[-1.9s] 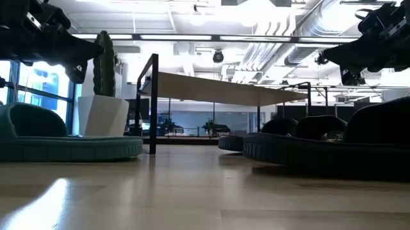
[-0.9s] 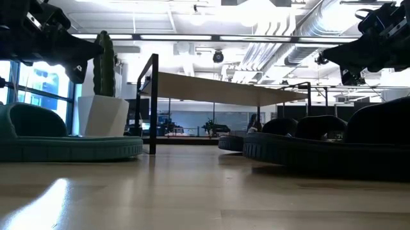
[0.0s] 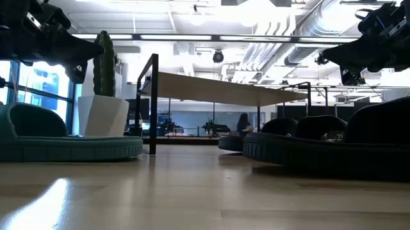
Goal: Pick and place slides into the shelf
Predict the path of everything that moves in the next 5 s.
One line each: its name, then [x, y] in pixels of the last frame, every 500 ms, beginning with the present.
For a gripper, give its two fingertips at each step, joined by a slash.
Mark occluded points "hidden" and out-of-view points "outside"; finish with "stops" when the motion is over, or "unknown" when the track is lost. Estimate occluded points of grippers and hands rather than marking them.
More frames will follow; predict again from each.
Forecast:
robot's right gripper: [322, 57]/[322, 57] [319, 58]/[319, 58] [330, 2]/[330, 2] outside outside outside outside outside outside outside outside

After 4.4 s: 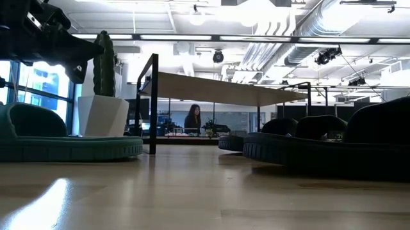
black slide sandal: [346, 143] [346, 143] [345, 143] [336, 144] [324, 144] stops
robot's right gripper: outside outside outside outside outside outside outside [263, 15]/[263, 15] [258, 60]/[258, 60] [256, 73]/[256, 73] [258, 77]/[258, 77]

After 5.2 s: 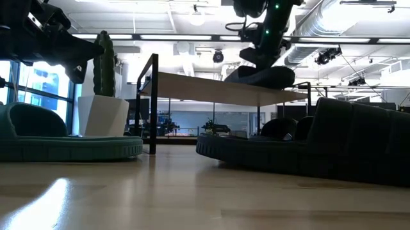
robot's left gripper: [103, 41]/[103, 40] [103, 41]/[103, 40] [103, 36]/[103, 35] [104, 15]/[104, 15] outside outside outside outside [298, 66]/[322, 30] [316, 82]/[345, 46] [303, 94]/[330, 64]
robot's right gripper: [258, 78]/[258, 78] [257, 80]/[258, 79] [256, 79]/[260, 77] [256, 62]/[260, 61] [266, 24]/[270, 25] [295, 18]/[300, 22] [334, 18]/[338, 24] [348, 26]/[352, 32] stops

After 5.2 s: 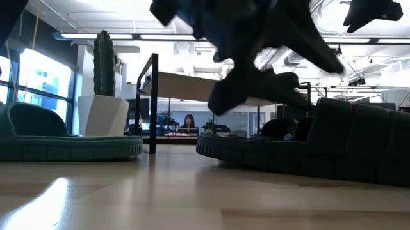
black slide sandal: [324, 144] [327, 144] [330, 143] [335, 134] [326, 30] hidden [188, 14] [190, 42] [189, 64] [187, 68] [189, 71]
robot's left gripper: [313, 98]/[340, 67] [343, 94]/[375, 56] [350, 104]/[368, 87] [390, 76]/[392, 74] outside outside outside [208, 34]/[208, 34] [212, 52]/[212, 52] [203, 55]/[203, 55] [209, 61]/[209, 61]
robot's right gripper: [345, 27]/[349, 32] [345, 27]/[348, 32] [344, 28]/[348, 33] [344, 28]/[348, 33] [344, 27]/[348, 32] [335, 16]/[338, 22] [329, 13]/[332, 20] [329, 13]/[332, 19] [331, 12]/[334, 19] [334, 14]/[336, 20] [336, 13]/[338, 20]

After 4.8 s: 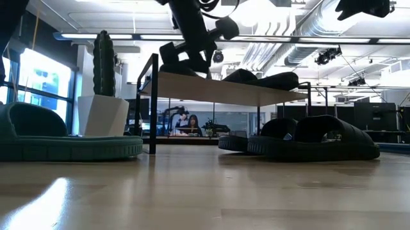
black slide sandal: [186, 71] [194, 72] [203, 69] [216, 71] [223, 74] stops
robot's left gripper: [208, 60]/[208, 60] [210, 61]/[214, 60] [215, 60]/[225, 54] [214, 48]/[226, 42] [215, 33]/[226, 27] [195, 22]/[202, 17] [183, 31]/[187, 28] [182, 32]/[184, 29] [187, 29]/[190, 25] [186, 29]/[190, 26] [186, 38]/[191, 36]
robot's right gripper: [336, 14]/[338, 20] [336, 13]/[338, 20] [337, 14]/[339, 20] [340, 17]/[342, 23] [343, 19]/[344, 25] [304, 7]/[304, 11] [263, 50]/[264, 49] [252, 76]/[252, 73] [248, 77]/[247, 74] [250, 75]/[250, 75] [253, 75]/[253, 75]

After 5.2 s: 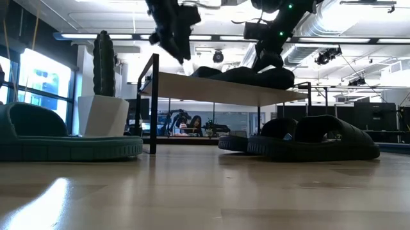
black slide sandal: [224, 76] [224, 76] [225, 76] [229, 75] [233, 74] stops
robot's left gripper: [183, 57]/[189, 56] [171, 70]/[179, 69] [169, 81]/[177, 80] [178, 89]/[186, 87] [185, 90]/[193, 88] [188, 88]/[196, 85] [188, 88]/[196, 86] [188, 88]/[196, 86] [186, 89]/[194, 87] [180, 81]/[188, 78] [179, 44]/[186, 38]
robot's right gripper: [251, 75]/[251, 75] [249, 75]/[249, 75] [248, 75]/[248, 75] [248, 75]/[248, 75] [256, 74]/[256, 74] [256, 77]/[256, 77] [255, 79]/[256, 77] [254, 73]/[254, 70] [258, 73]/[258, 71] [267, 56]/[267, 56] [302, 40]/[302, 45]

